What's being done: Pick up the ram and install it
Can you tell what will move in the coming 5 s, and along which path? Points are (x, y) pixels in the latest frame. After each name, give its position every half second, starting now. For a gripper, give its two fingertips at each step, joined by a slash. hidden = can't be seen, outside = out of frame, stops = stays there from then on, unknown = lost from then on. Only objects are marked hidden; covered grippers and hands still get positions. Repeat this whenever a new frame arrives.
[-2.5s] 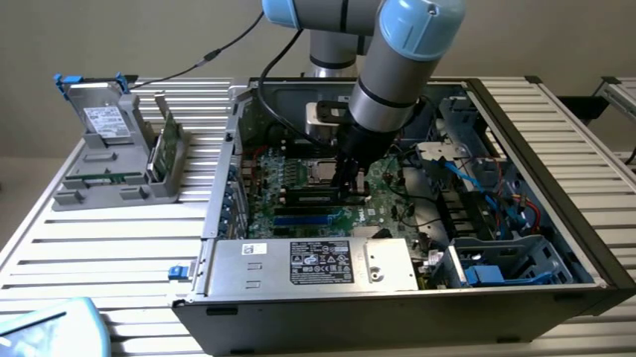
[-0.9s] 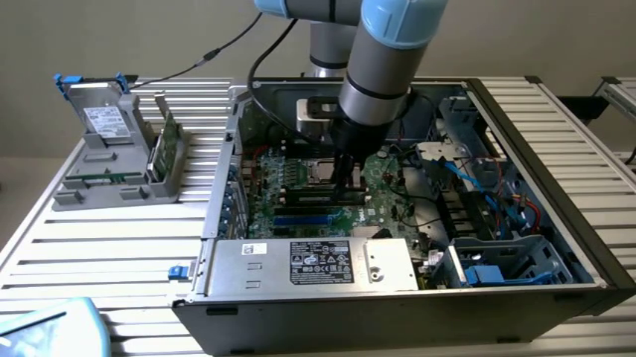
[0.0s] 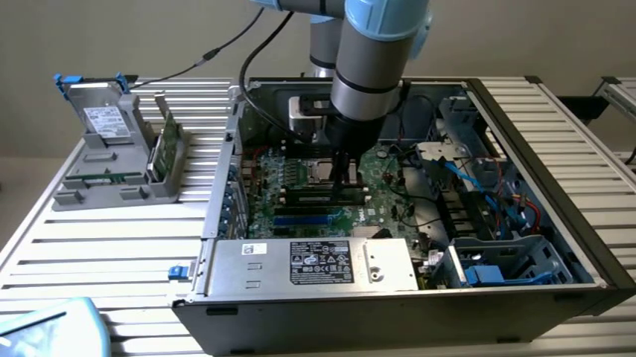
gripper: (336, 180)/(337, 194) (334, 178)/(336, 192) (333, 175)/(334, 189) (332, 174)/(334, 188) (332, 174)/(334, 188) (332, 174)/(334, 188) (333, 178)/(334, 185) (333, 181)/(333, 181) (334, 181)/(334, 181) (340, 181)/(340, 181) (343, 181)/(343, 181)

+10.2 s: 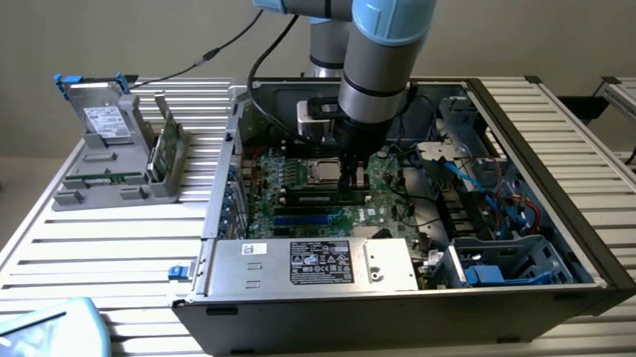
gripper: (344, 189)/(344, 189) (345, 189)/(345, 189) (345, 190)/(345, 190) (345, 190)/(345, 191) (345, 190)/(345, 191) (345, 189)/(345, 189) (345, 188)/(345, 188) (339, 188)/(339, 188) (333, 188)/(333, 188) (330, 188)/(330, 188) (327, 188)/(328, 188)

